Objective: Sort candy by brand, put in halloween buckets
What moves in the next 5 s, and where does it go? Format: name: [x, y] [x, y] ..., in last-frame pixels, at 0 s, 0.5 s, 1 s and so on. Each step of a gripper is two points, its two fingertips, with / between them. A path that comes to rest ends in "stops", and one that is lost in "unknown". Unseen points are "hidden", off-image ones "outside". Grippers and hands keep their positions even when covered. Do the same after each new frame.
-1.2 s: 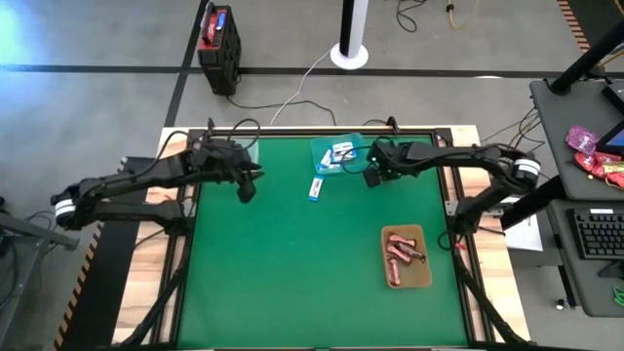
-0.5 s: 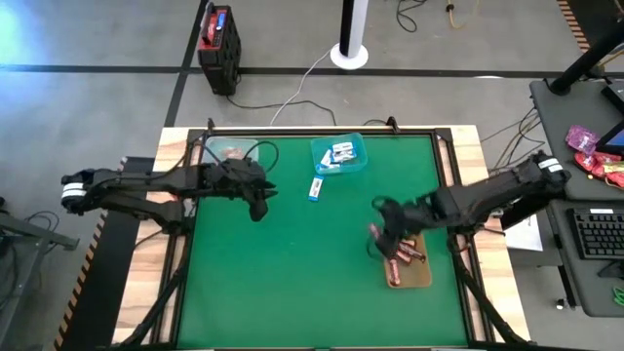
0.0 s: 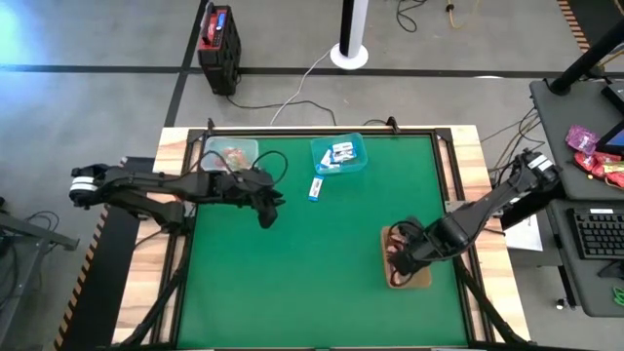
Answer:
white and blue wrapped candy: [316, 188] [316, 188] [316, 188] [316, 188] [315, 187] [314, 186] [306, 174] [327, 144] [327, 148] stops
brown and pink wrapped candy bar: [400, 257] [404, 266] [408, 271] stops
robot's left gripper: [282, 196]/[284, 200] [302, 200]/[304, 204] [305, 189]/[312, 196] [310, 187]/[318, 196] [313, 190]/[318, 196] [313, 195]/[314, 196] [303, 180]/[304, 181] [320, 151]/[321, 154] [322, 164]/[323, 172] [276, 202]/[275, 213] [241, 191]/[242, 201]
robot's right gripper: [409, 254]/[409, 254] [403, 254]/[410, 248] [398, 249]/[406, 240] [397, 248]/[405, 239] [396, 246]/[404, 237] [395, 247]/[403, 238] [393, 248]/[401, 239] [392, 249]/[400, 240] [373, 241]/[379, 229] [333, 242]/[332, 227] [345, 219]/[345, 204]

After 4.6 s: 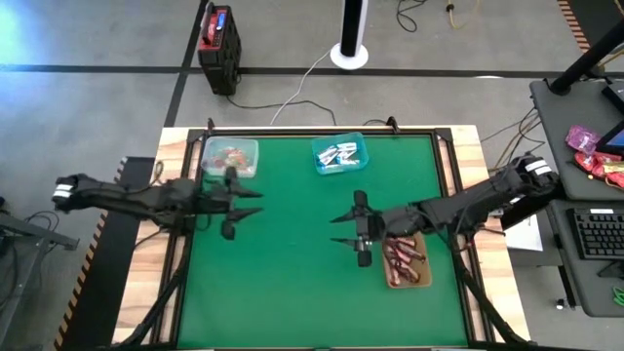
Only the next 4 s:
robot's left gripper: [265, 197]/[264, 208] [239, 191]/[239, 202] [242, 197]/[242, 204] stops
robot's right gripper: [331, 238]/[330, 223] [355, 216]/[355, 203] [393, 209]/[393, 200] [409, 205]/[409, 199] [405, 208]/[405, 202] stops

